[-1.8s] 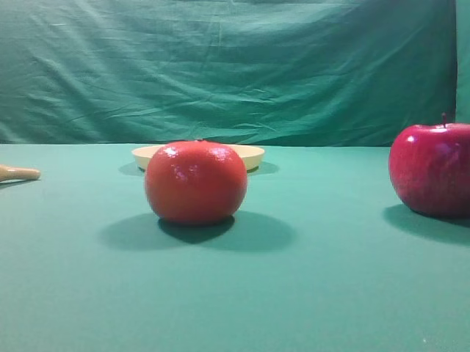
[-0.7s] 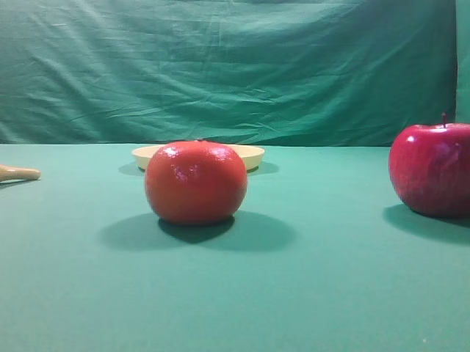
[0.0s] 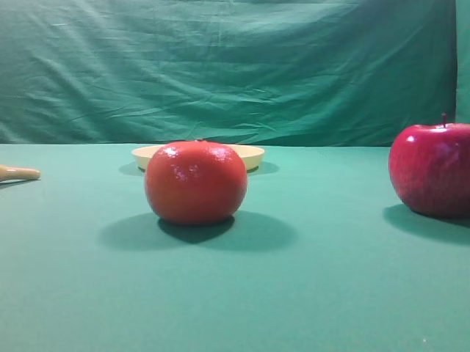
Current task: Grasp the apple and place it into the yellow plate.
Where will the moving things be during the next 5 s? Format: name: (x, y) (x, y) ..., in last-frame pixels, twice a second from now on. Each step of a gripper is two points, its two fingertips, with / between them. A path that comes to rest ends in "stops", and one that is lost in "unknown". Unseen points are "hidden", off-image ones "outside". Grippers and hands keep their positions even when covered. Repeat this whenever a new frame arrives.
red apple: (441, 170) (441, 170) (441, 170) (441, 170) (441, 170) (441, 170) (441, 170) (442, 170) (394, 76) (308, 44) (239, 97)
black robot gripper: outside outside outside outside outside (452, 68)/(469, 61) (423, 126)/(469, 116) (408, 172)/(469, 160) (357, 84)/(428, 68) (276, 49)/(339, 35) (210, 103)/(262, 92)

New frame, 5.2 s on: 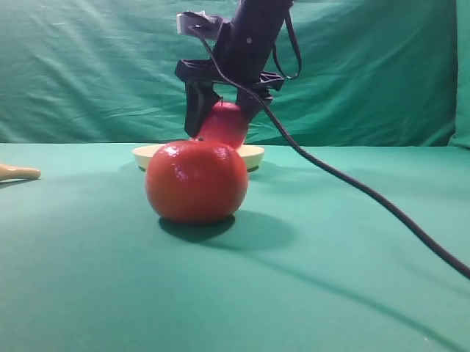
red apple: (222, 127) (213, 136) (206, 138) stops
black robot gripper: (192, 135)/(243, 125) (184, 129)/(238, 123) (181, 111)/(236, 110) outside outside outside outside outside outside outside outside

